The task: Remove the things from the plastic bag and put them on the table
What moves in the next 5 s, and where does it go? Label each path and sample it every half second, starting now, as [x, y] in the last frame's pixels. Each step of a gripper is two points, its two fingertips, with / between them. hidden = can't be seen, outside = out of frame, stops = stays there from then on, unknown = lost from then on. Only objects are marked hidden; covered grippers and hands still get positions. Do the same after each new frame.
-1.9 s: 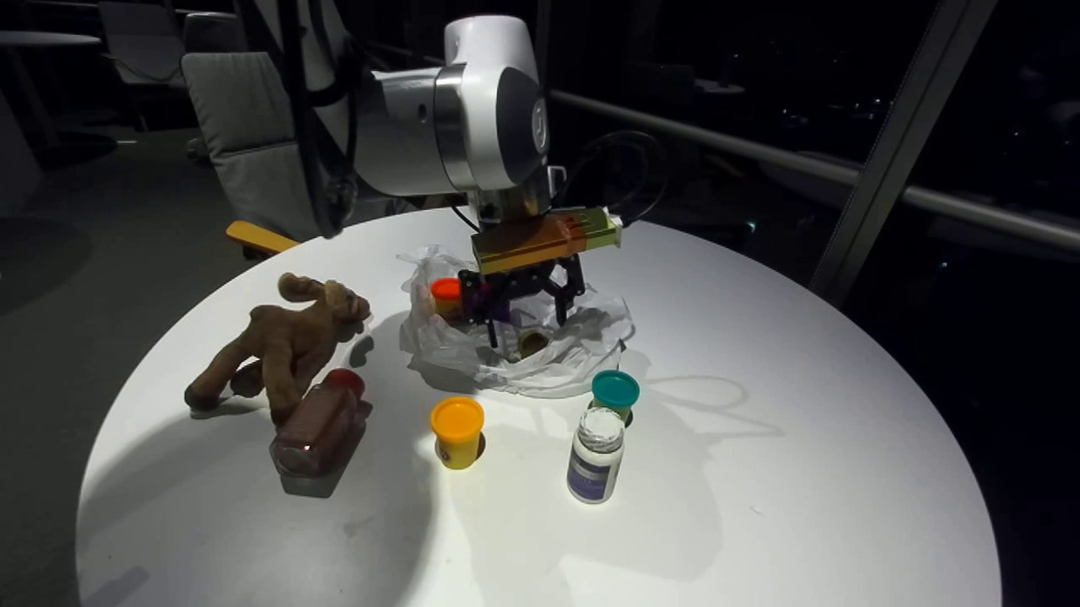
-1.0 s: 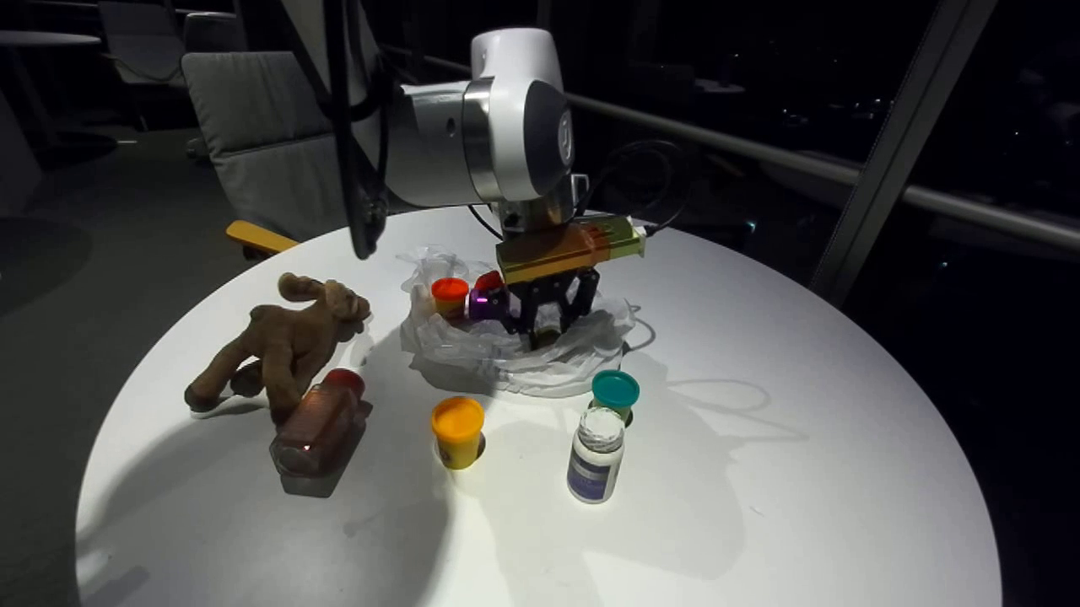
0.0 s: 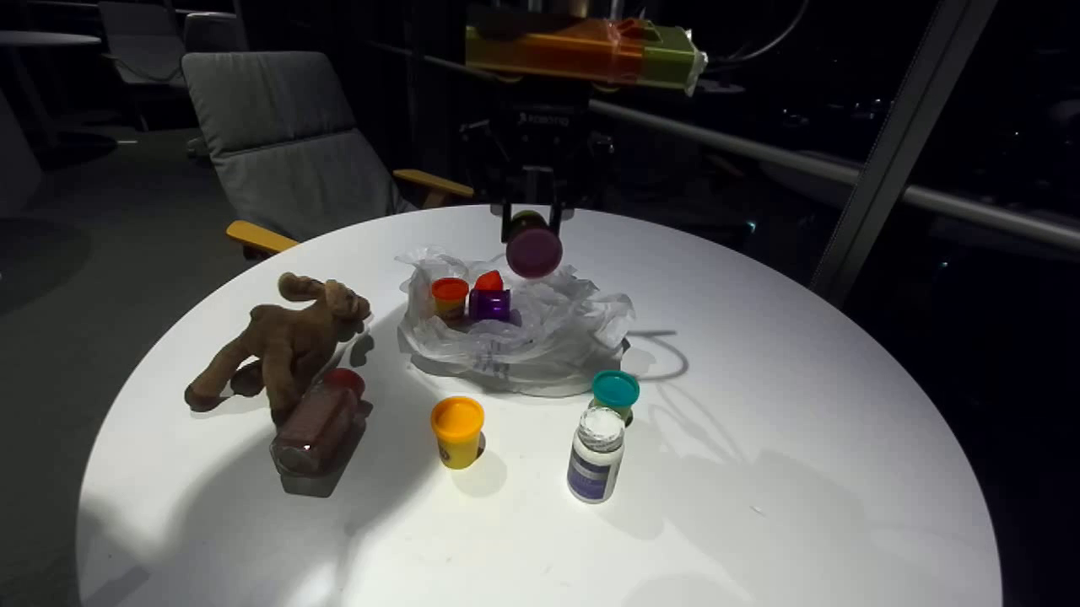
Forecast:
pink-lidded Play-Doh tub: [532, 244] [539, 368] [520, 452] [509, 502] [499, 509] stops
gripper: [552, 241]/[511, 240] [564, 363]/[520, 361] [550, 446]/[506, 441] [541, 494]/[500, 483] [576, 468]/[494, 443] [580, 309]/[508, 292] [532, 303]/[492, 280] [498, 298]/[486, 266] [492, 303]/[492, 270] [490, 314]/[494, 286] [497, 312]/[500, 296]

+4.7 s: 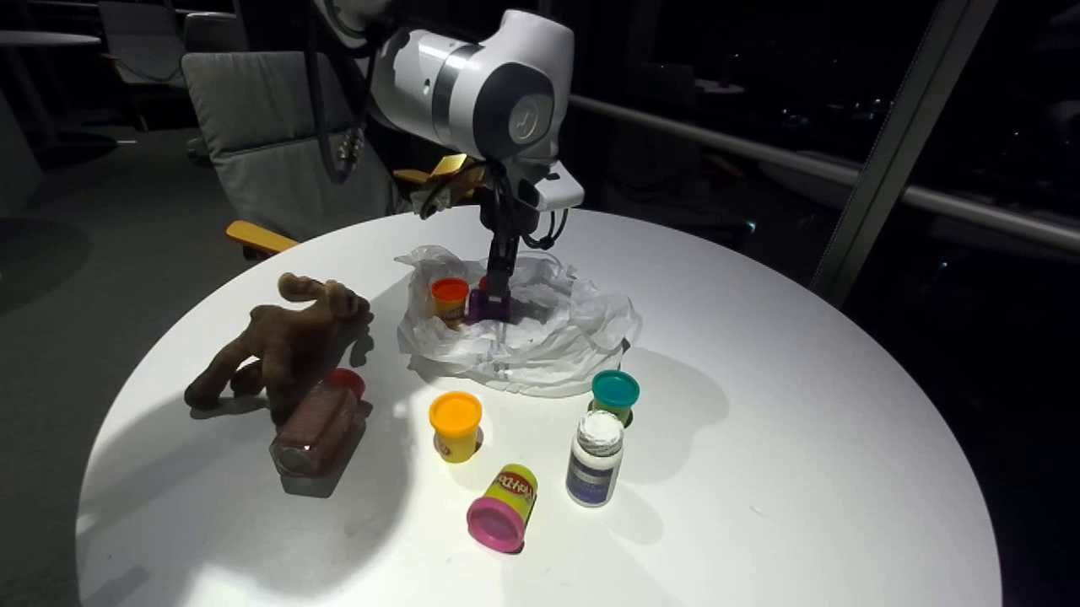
purple plastic container: [489, 305] [489, 306] [489, 307] [497, 305] [503, 303] [503, 303] [505, 293] [511, 256] [507, 278] [503, 305] [499, 329]
white plastic bag: [516, 327] [516, 327] [516, 327] [519, 322] [521, 319] [522, 318] [523, 315] [522, 301] [521, 312] [521, 325] [521, 336]
gripper: [495, 313]/[499, 294] [497, 312]/[501, 296] [493, 334]/[500, 308] [499, 325]/[503, 308] [503, 317]/[508, 288] [503, 316]/[508, 293] [506, 310]/[509, 293] [514, 267]/[515, 251] [501, 300]/[499, 284] [503, 346]/[499, 326] [508, 342]/[498, 310]

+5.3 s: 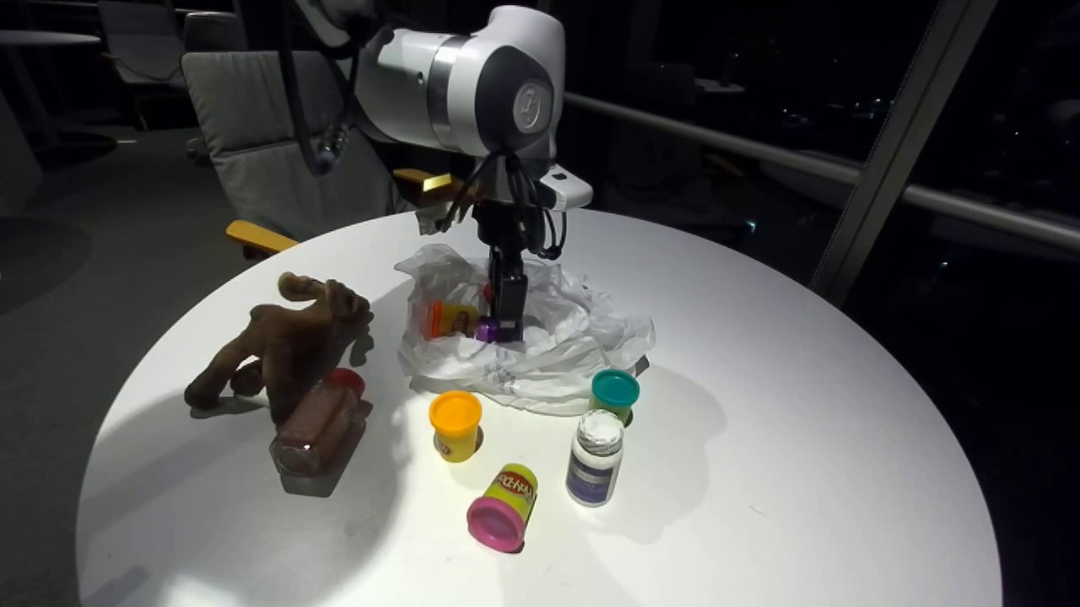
purple plastic container: [499, 329] [499, 322] [489, 241] [371, 269] [327, 350] [301, 445] [336, 453] [386, 439] [399, 436] stops
gripper: [506, 342]/[499, 319] [505, 335]/[500, 320] [498, 245]/[486, 231] [391, 252]/[369, 237] [307, 402]/[269, 388] [308, 461]/[266, 451] [371, 433]/[334, 422] [414, 425]/[360, 405] [431, 330]/[374, 301] [469, 264]/[421, 240] [506, 297]/[466, 275]

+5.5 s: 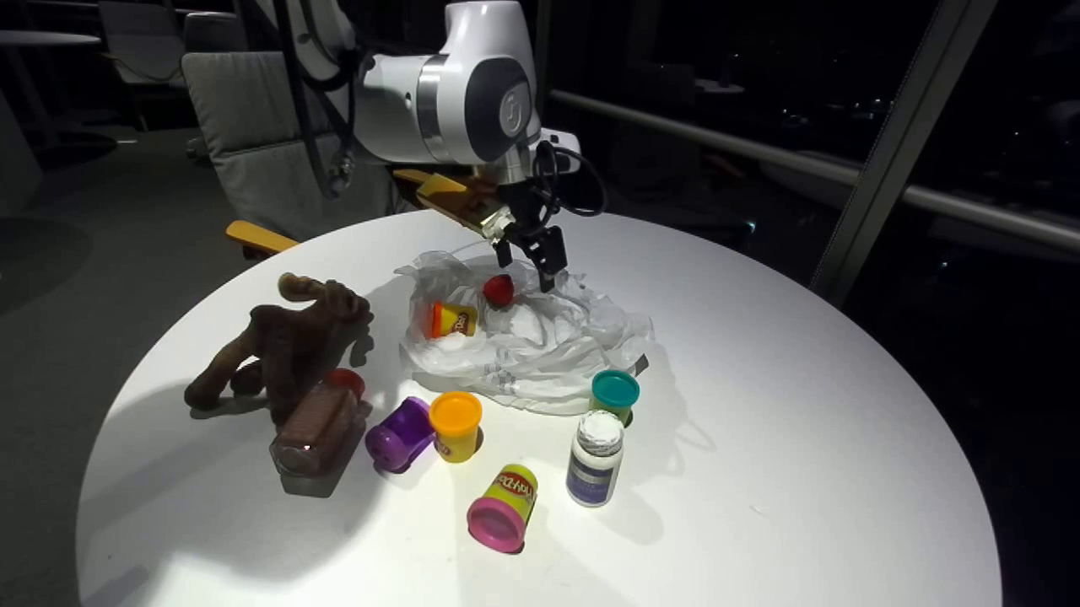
red toy strawberry: [498, 292] [498, 292] [498, 292] [503, 296] [504, 296] [506, 287] [506, 265] [495, 268] [514, 331] [587, 433] [621, 463]
gripper: [547, 289]/[507, 267] [539, 286]/[501, 263] [527, 292]/[492, 270] [513, 295]/[497, 284] [509, 305]/[487, 291] [510, 299]/[492, 287] [508, 276]/[488, 265] [502, 271]/[476, 260] [507, 338]/[474, 323] [611, 461]/[568, 439] [644, 525]/[601, 490]

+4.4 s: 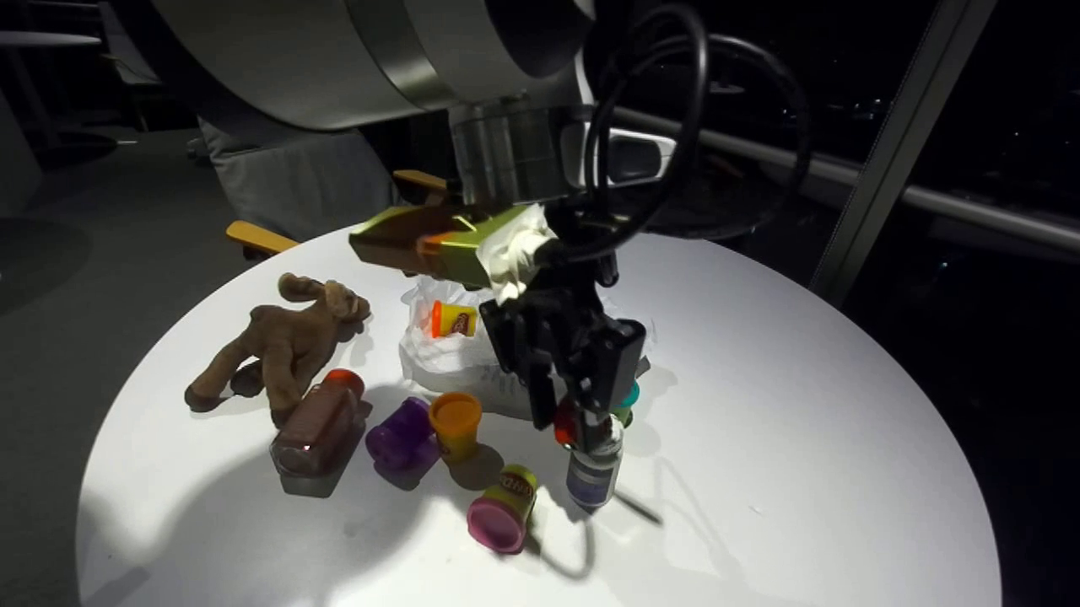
red toy strawberry: [580, 427] [614, 457] [647, 488] [678, 516] [667, 513] [657, 509] stops
white pill bottle: [594, 459] [599, 448] [603, 438] [607, 428] stops
gripper: [589, 441]/[548, 422] [646, 509]/[601, 478] [636, 566]/[605, 524] [708, 504]/[661, 449] [714, 372]/[643, 318] [529, 259]/[475, 230] [463, 312]/[430, 280] [458, 320]/[439, 285] [467, 323]/[454, 288] [468, 328]/[456, 292] [453, 328]/[445, 302]

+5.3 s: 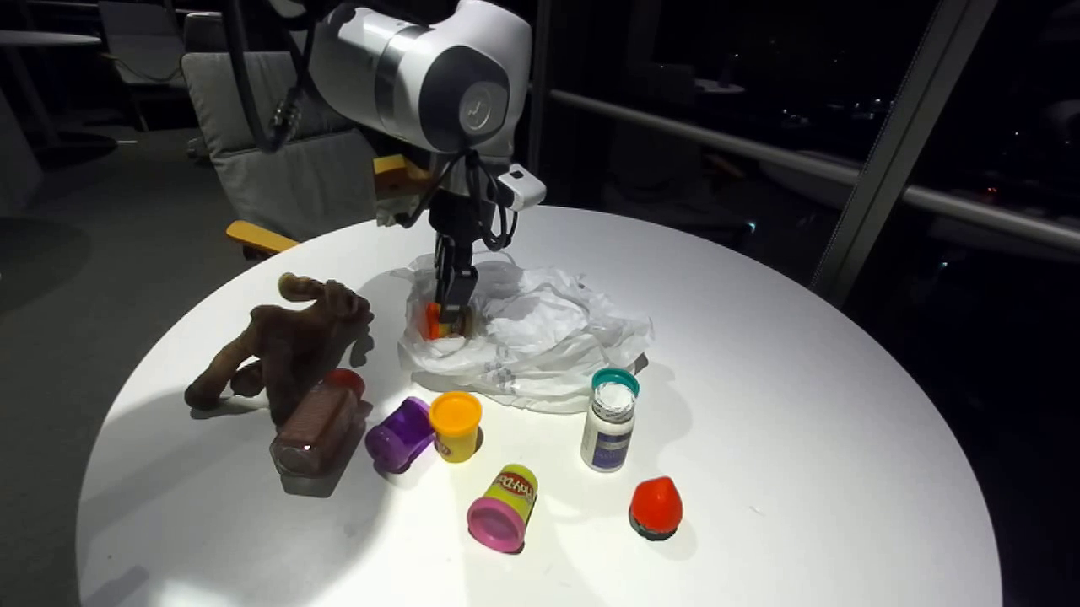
red-lidded Play-Doh tub: [449, 322] [449, 322] [449, 322] [447, 325] [447, 325] [447, 325] [446, 328] [459, 296] [523, 291] [609, 309] [695, 373]
gripper: [448, 323]/[443, 306] [452, 296]/[452, 296] [448, 294]/[445, 286] [440, 309]/[425, 282] [462, 308]/[440, 275] [461, 328]/[438, 294] [450, 337]/[437, 317] [455, 320]/[444, 303] [513, 233]/[498, 216] [620, 322]/[599, 303] [709, 381]/[687, 356]

